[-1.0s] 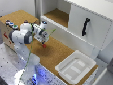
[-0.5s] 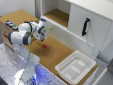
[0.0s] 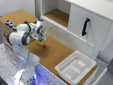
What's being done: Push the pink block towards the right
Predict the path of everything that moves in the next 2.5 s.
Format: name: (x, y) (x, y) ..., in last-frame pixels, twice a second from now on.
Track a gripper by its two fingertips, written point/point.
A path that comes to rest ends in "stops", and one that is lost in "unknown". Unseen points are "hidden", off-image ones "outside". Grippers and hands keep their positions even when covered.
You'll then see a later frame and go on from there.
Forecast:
pink block: (45, 46) (45, 46) (45, 46) (46, 47) (47, 48) (49, 49)
gripper: (42, 41)/(38, 39) (43, 43)/(39, 40) (44, 43)/(41, 42) (44, 43)/(44, 43) (46, 45)/(46, 45) (49, 46)/(48, 46)

